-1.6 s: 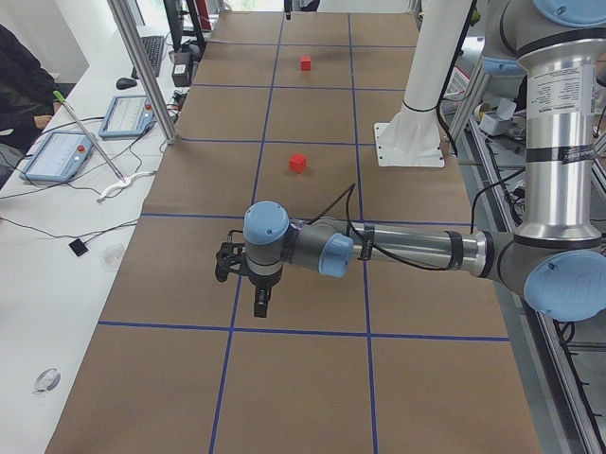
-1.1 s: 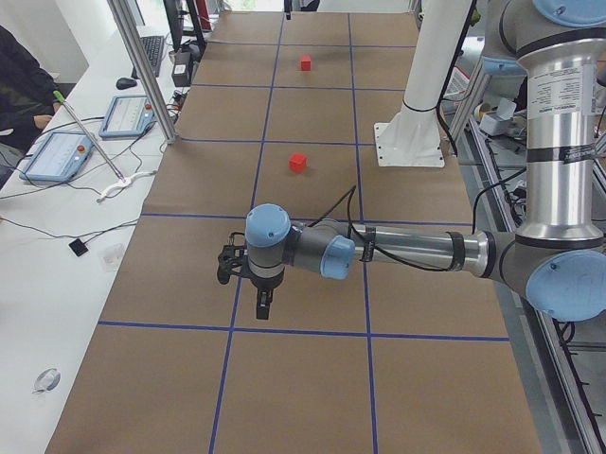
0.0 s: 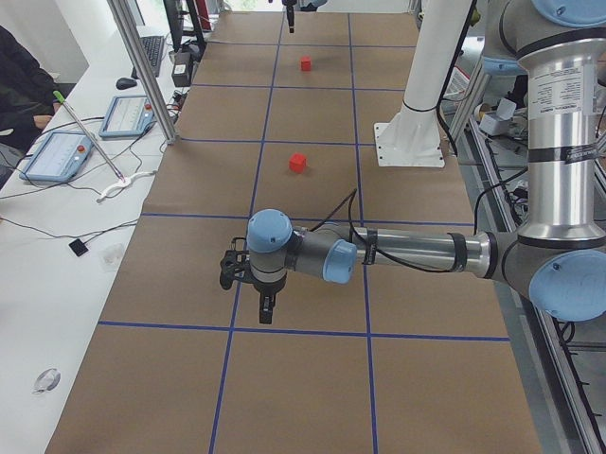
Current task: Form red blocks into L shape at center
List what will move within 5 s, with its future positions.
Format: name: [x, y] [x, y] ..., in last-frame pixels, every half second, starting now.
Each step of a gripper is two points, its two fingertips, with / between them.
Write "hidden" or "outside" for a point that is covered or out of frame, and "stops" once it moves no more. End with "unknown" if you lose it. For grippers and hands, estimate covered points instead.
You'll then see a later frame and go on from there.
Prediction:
red cube: [306, 63] [306, 63] [306, 63] [306, 63] [306, 63] [306, 63] [302, 64] [297, 65] [298, 87] [299, 109] [300, 130]
robot's right gripper: [292, 35]/[292, 28] [297, 48]/[295, 40] [302, 57]/[298, 49] [305, 62]/[301, 53] [306, 64]/[302, 55] [308, 67]/[304, 58] [308, 68]/[305, 61] [299, 70]/[297, 64] [291, 89]/[291, 84] [296, 117]/[297, 110] [300, 135]/[301, 127]

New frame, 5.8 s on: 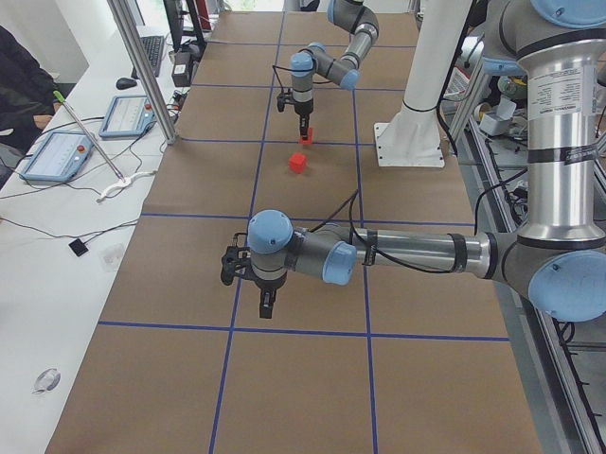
robot's left gripper: [267, 311]/[272, 279] [267, 311]/[272, 279] [267, 311]/[272, 279] [267, 309]/[272, 277] [264, 306]/[270, 274] [267, 270]/[273, 242] [272, 213]/[281, 190] [287, 178]/[297, 158] [290, 158]/[302, 143] [289, 161]/[301, 146] [289, 164]/[299, 149]
robot's right gripper: [306, 141]/[306, 133] [306, 142]/[307, 134] [306, 143]/[307, 135] [306, 143]/[306, 135] [305, 143]/[306, 131] [293, 115]/[295, 104] [290, 83]/[291, 74] [288, 70]/[288, 61] [287, 66]/[286, 57] stops

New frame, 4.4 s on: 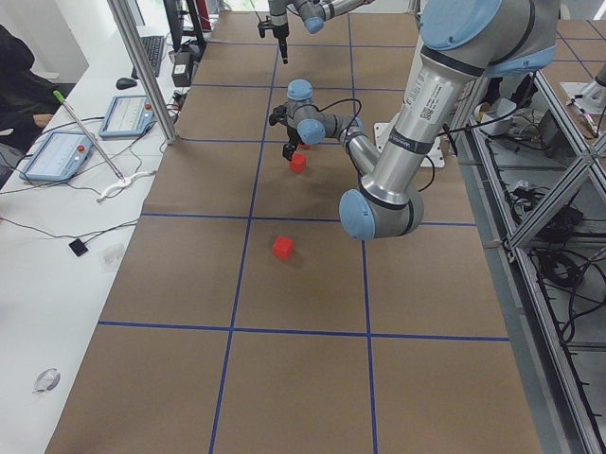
red cube: [297, 163] [297, 163] [297, 163] [297, 163] [297, 163] [294, 159] [288, 149] [281, 140] [283, 139] [286, 137] [288, 138]
robot's left gripper: [289, 160]/[301, 146] [288, 163]/[299, 149] [291, 165]/[301, 151] [291, 167]/[300, 152] [291, 167]/[299, 155] [290, 163]/[296, 155] [285, 154]/[289, 145] [278, 144]/[280, 136] [280, 141]/[281, 133] [283, 141]/[284, 132] [285, 141]/[287, 133]

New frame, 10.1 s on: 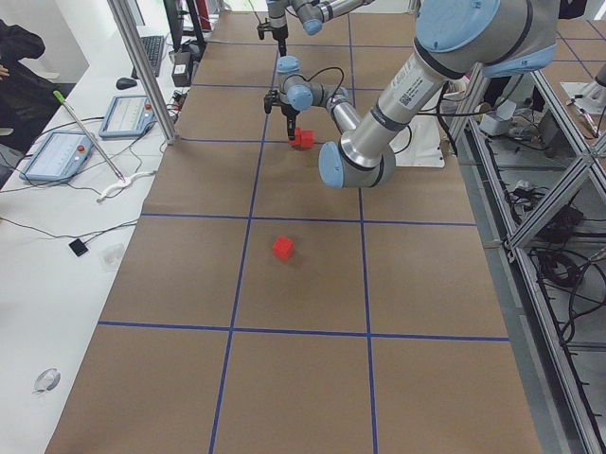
robot's left gripper: [292, 140]/[293, 132] [293, 140]/[293, 132] [294, 143]/[295, 135] [295, 143]/[296, 135] [296, 143]/[296, 134] [296, 143]/[297, 134] [298, 143]/[299, 134] [298, 143]/[299, 129] [295, 140]/[296, 124] [299, 162]/[302, 145] [291, 195]/[299, 177]

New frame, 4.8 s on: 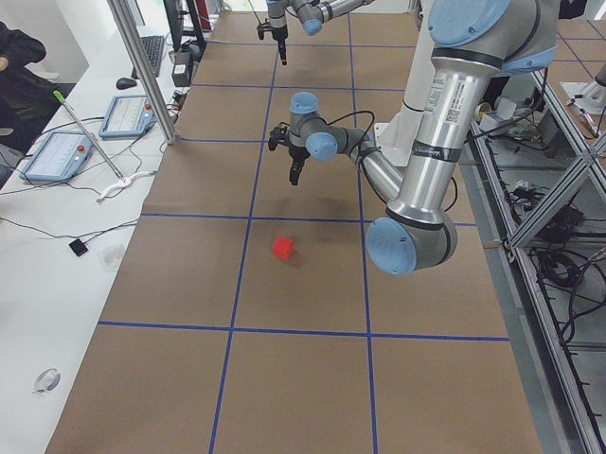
robot's left gripper: [294, 184]/[301, 166] [285, 219]/[297, 201] [279, 243]/[291, 224] [273, 253]/[286, 234] [270, 256]/[282, 236] [271, 256]/[281, 238] [272, 255]/[279, 240] [271, 256]/[280, 239] [276, 257]/[283, 239] [279, 256]/[286, 240] [282, 252]/[286, 240]

